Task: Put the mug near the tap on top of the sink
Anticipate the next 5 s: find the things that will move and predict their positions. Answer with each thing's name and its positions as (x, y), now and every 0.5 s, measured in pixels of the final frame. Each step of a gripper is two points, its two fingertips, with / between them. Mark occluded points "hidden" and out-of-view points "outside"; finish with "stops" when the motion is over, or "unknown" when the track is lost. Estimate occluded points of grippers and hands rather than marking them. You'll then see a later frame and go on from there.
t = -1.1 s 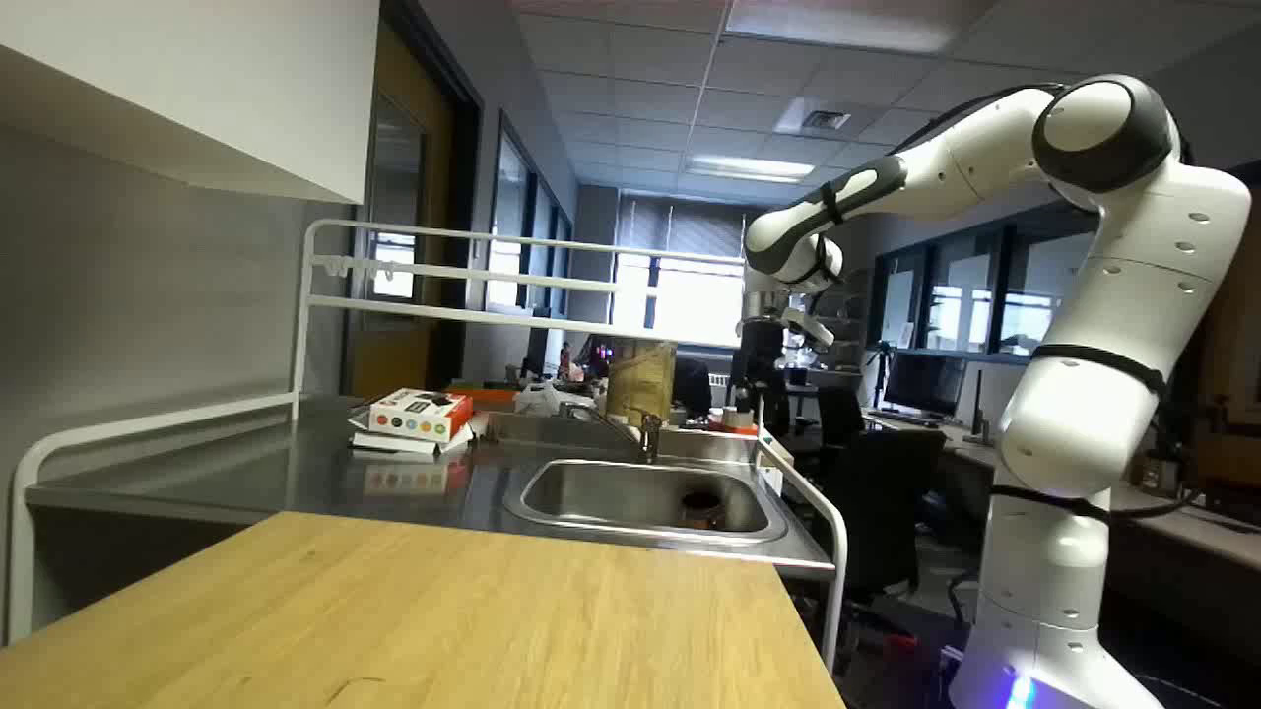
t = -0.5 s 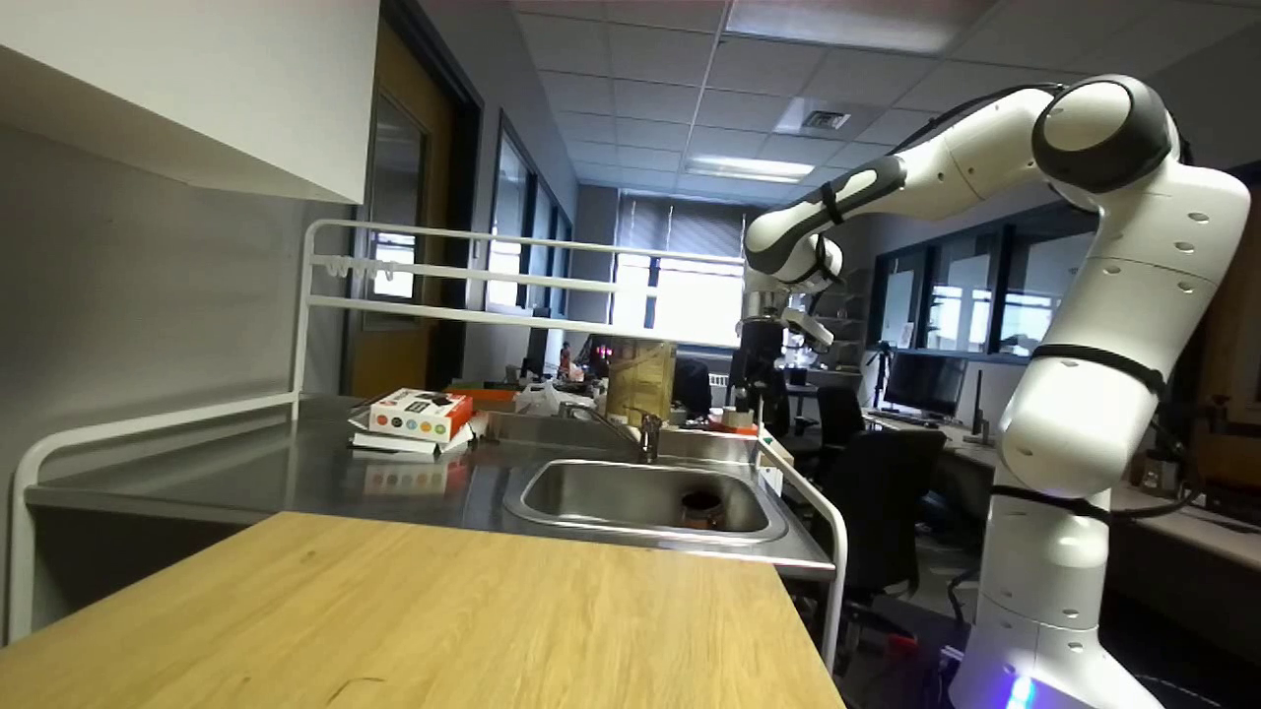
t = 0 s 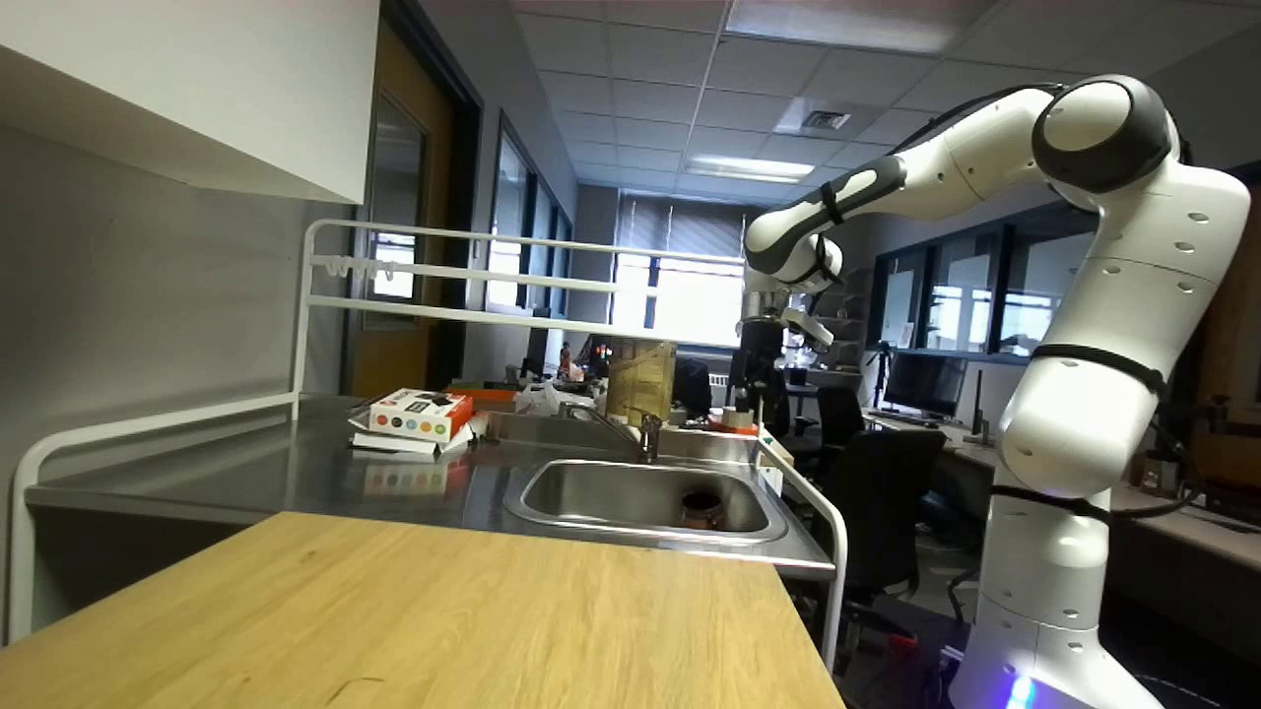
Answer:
dark brown mug: (701, 514) (701, 514) (701, 514) (701, 514) (701, 514) (701, 514) (701, 514) (700, 514) (698, 514) (696, 497) (695, 476)
gripper: (767, 422)/(744, 412) (764, 429)/(739, 420) (737, 441)/(704, 434) (710, 450)/(673, 444) (690, 476)/(651, 472) (691, 500)/(651, 499) (699, 509)/(662, 509) (686, 509)/(673, 508) (680, 508)/(675, 508) (669, 504)/(665, 504) (656, 472)/(651, 472)

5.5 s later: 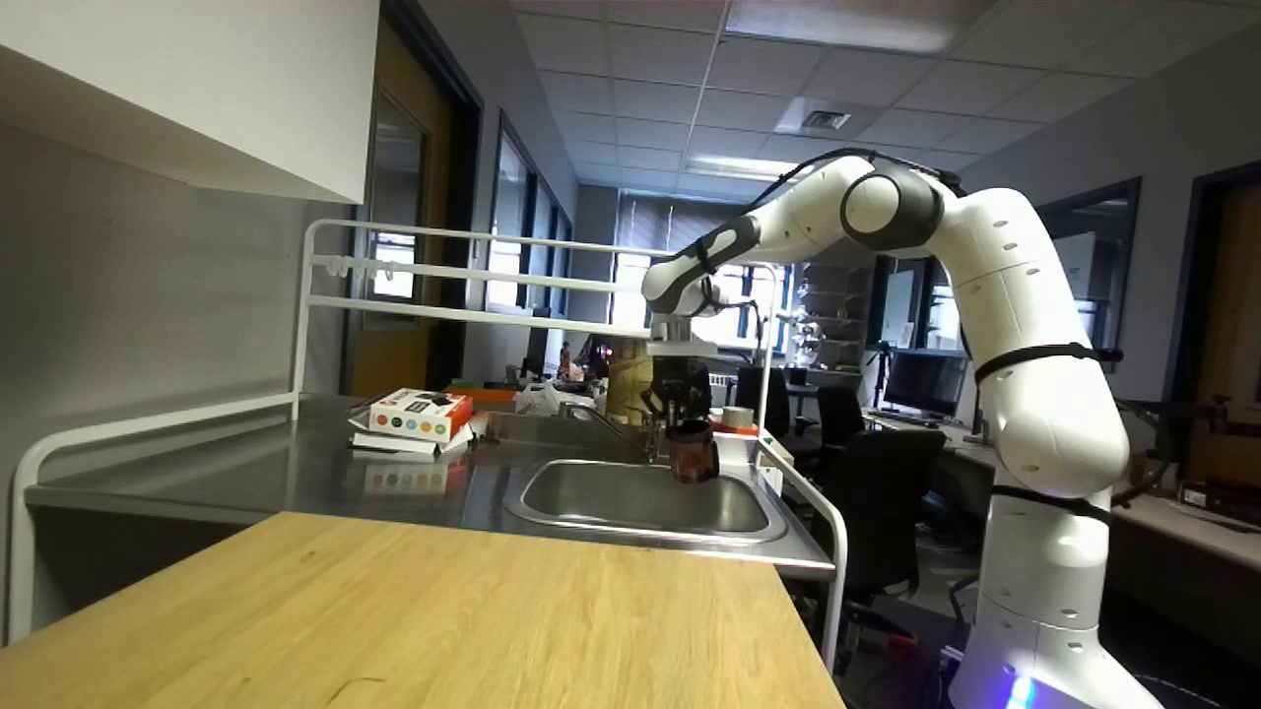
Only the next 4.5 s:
gripper: (674, 437)/(670, 437) (682, 405)/(678, 404) (672, 410)/(668, 408) (668, 424)/(664, 423) (669, 424)/(665, 423) (670, 421)/(666, 420) (680, 424)/(676, 423) (692, 428)/(688, 428) (702, 429)/(684, 426) (712, 427)/(677, 420)

